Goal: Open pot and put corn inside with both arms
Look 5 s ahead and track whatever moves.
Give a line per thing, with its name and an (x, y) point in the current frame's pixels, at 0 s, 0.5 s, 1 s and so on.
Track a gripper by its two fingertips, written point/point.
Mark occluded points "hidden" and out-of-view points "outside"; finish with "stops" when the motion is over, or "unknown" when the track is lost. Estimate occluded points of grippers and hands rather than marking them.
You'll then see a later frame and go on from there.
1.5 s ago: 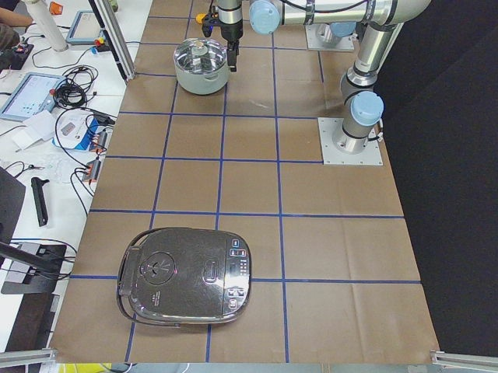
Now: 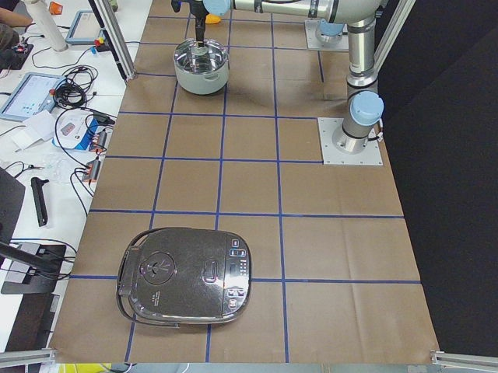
glass pot lid: (201, 54) (201, 54) (201, 54) (198, 52) (194, 49) (190, 68) (186, 101) (191, 120) (194, 129) (195, 134) (195, 134)
yellow corn cob: (209, 19) hidden hidden hidden hidden hidden hidden hidden hidden hidden (199, 68)
left gripper: (200, 47)/(200, 40) (200, 49)/(200, 43) (199, 52)/(199, 46) (197, 50)/(197, 44) (193, 45)/(193, 40) (188, 64)/(189, 59) (183, 97)/(184, 92) (189, 117)/(190, 111) (192, 126)/(192, 120) (193, 131)/(194, 125) (194, 123)/(195, 115)
right gripper: outside outside outside outside outside outside (195, 25)/(195, 21) (196, 43)/(196, 39) (197, 57)/(197, 53) (199, 67)/(199, 64) (201, 52)/(201, 47)

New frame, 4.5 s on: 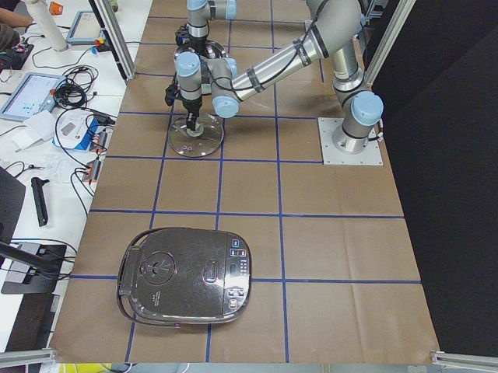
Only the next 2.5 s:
left gripper: (193, 131)/(194, 125) (194, 123)/(195, 114) (206, 97)/(206, 87) (211, 86)/(211, 78) (217, 77)/(217, 68) (222, 68)/(222, 60)
right gripper: (199, 68)/(199, 64) (201, 52)/(201, 46) outside outside outside outside

